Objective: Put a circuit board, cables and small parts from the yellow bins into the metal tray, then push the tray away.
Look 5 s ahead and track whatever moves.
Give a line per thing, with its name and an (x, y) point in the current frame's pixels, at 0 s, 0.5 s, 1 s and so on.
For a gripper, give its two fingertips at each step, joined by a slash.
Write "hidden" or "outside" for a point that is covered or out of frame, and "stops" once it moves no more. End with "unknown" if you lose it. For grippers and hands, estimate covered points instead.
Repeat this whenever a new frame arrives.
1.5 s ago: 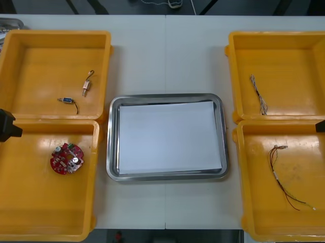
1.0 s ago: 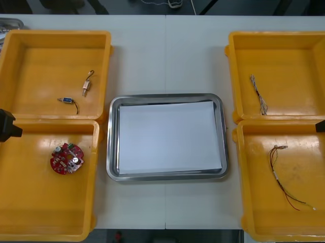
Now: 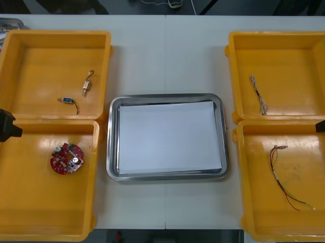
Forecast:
robot's left gripper: (19, 134)/outside (19, 134)/outside (19, 134)/outside (19, 134)/outside (25, 143)/(7, 144) (28, 144)/(10, 144) (36, 141)/(19, 137) (49, 143)/(35, 136) (67, 152)/(55, 143) (75, 164)/(63, 153) (81, 163)/(70, 153)
robot's right gripper: (317, 129)/outside (317, 129)/outside (317, 129)/outside (317, 129)/outside (317, 129)/outside (316, 132)/outside (315, 149)/outside (298, 161)/(318, 162) (280, 165)/(298, 165) (271, 170)/(287, 170) (268, 178)/(285, 177)

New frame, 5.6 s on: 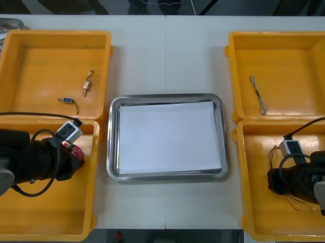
round red circuit board: (67, 158) (67, 158) (67, 158) (67, 159) (62, 159) (53, 152) (51, 143) (66, 132) (101, 132) (124, 134) (132, 141)
red, black and yellow cable: (282, 179) (284, 179) (300, 180) (309, 170) (310, 155) (308, 145) (303, 141) (298, 141) (296, 140) stops
robot's left gripper: (83, 162)/(72, 152) (86, 163)/(75, 153) (85, 165)/(75, 155) (82, 162)/(78, 158) (77, 162)/(74, 159) (64, 155)/(60, 152) (62, 151)/(59, 147) (77, 139)/(74, 134) (115, 137)/(112, 133) (140, 141)/(137, 136) (145, 147)/(142, 142)
robot's right gripper: (272, 179)/(278, 179) (276, 179)/(276, 179) (295, 177)/(295, 177) (305, 166)/(306, 166) (305, 154)/(306, 153) (305, 143)/(305, 142) (298, 139)/(298, 139) (292, 141)/(293, 141) stops

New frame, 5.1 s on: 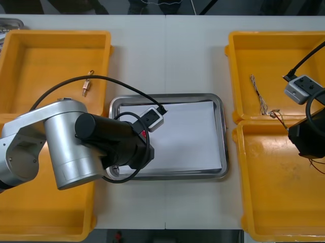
round red circuit board: (134, 143) (139, 151) (140, 154) stops
red, black and yellow cable: (297, 138) (298, 138) (298, 138) (298, 137) (298, 137) (299, 137) (298, 135) (282, 132) (253, 131) (222, 131) (209, 136)
robot's left gripper: (148, 148)/(144, 144) (152, 153)/(148, 150) (151, 156)/(148, 153) (154, 160)/(144, 149) (155, 159)/(144, 147) (156, 162)/(145, 150) (153, 153)/(140, 142) (142, 130)/(127, 120) (118, 112)/(101, 104) (92, 96)/(74, 91) (73, 84)/(54, 82)
robot's right gripper: (291, 138)/(292, 138) (292, 138)/(292, 138) (292, 138)/(292, 137) (292, 137)/(293, 137) (293, 137)/(293, 136) (293, 137)/(293, 136) (293, 137)/(293, 136) (277, 130)/(278, 129) (249, 123)/(250, 123) (215, 131)/(215, 130) (196, 138)/(196, 138)

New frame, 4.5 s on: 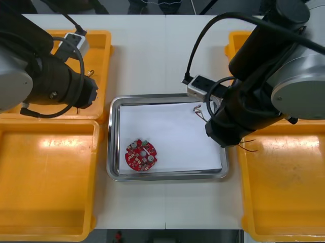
red, black and yellow cable: (222, 131) (209, 136) (195, 142) (189, 147) (189, 150) stops
small blue solenoid: (69, 102) (69, 102) (69, 102) (69, 102) (69, 102) (69, 102) (69, 102) (69, 101) (69, 100) (64, 96) (59, 90)
robot's left gripper: (92, 96)/(74, 91) (73, 84)/(54, 82) (58, 77)/(39, 77) (63, 80)/(48, 88) (66, 91)/(52, 101) (70, 91)/(58, 101) (74, 94)/(62, 104) (75, 94)/(64, 103) (72, 97)/(68, 100) (67, 97)/(63, 100) (61, 88)/(56, 91)
robot's right gripper: (215, 131)/(215, 130) (196, 138)/(196, 138) (191, 144)/(191, 144) (187, 149)/(187, 149) (189, 155)/(189, 155) (188, 165)/(188, 149) (187, 161)/(188, 145) (202, 151)/(204, 134) (216, 127)/(221, 110) (231, 98)/(240, 81) (262, 73)/(276, 59)

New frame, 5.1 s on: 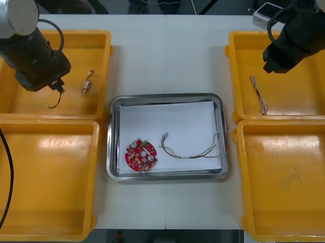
small blue solenoid: (57, 89) (78, 83) (101, 103) (117, 117) (122, 122) (124, 124) (126, 127) stops
grey twisted cable bundle: (259, 96) (259, 96) (259, 96) (259, 96) (259, 96) (259, 96) (259, 96) (261, 96) (273, 90) (267, 80) (250, 75)
robot's left gripper: (60, 86)/(56, 89) (83, 78)/(78, 80) (107, 97)/(101, 98) (124, 111)/(119, 112) (129, 117)/(124, 117) (132, 119)/(127, 119) (134, 122)/(125, 123) (138, 122)/(122, 123) (138, 120)/(121, 120) (124, 101)/(106, 103) (95, 84)/(77, 86)
robot's right gripper: (267, 70)/(281, 58) (279, 71)/(298, 65) (271, 75)/(289, 71) (259, 90)/(275, 87) (257, 96)/(271, 94) (253, 100)/(268, 98) (259, 99)/(261, 99) (262, 99)/(262, 99) (274, 89)/(275, 89) (271, 85)/(271, 85) (252, 71)/(252, 71)

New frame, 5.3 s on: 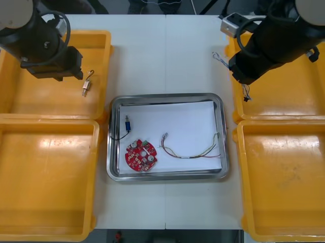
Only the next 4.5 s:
grey twisted cable bundle: (235, 76) (205, 87) (182, 101) (181, 115) (182, 123) stops
small silver solenoid: (87, 84) (87, 84) (87, 84) (87, 84) (87, 84) (87, 84) (87, 84) (82, 83) (74, 81) (72, 76)
robot's left gripper: (80, 78)/(62, 79) (75, 72)/(60, 72) (80, 69)/(66, 69) (86, 79)/(73, 79) (90, 88)/(77, 88) (95, 88)/(82, 88) (96, 86)/(84, 86) (89, 87)/(86, 87) (72, 83)/(68, 83) (72, 79)/(68, 79)
robot's right gripper: (235, 78)/(235, 78) (206, 89)/(206, 88) (185, 103)/(185, 103) (183, 117)/(183, 116) (184, 123)/(184, 123) (185, 129)/(185, 114) (187, 127)/(188, 112) (203, 117)/(208, 102) (209, 94)/(223, 84) (239, 79)/(257, 73)

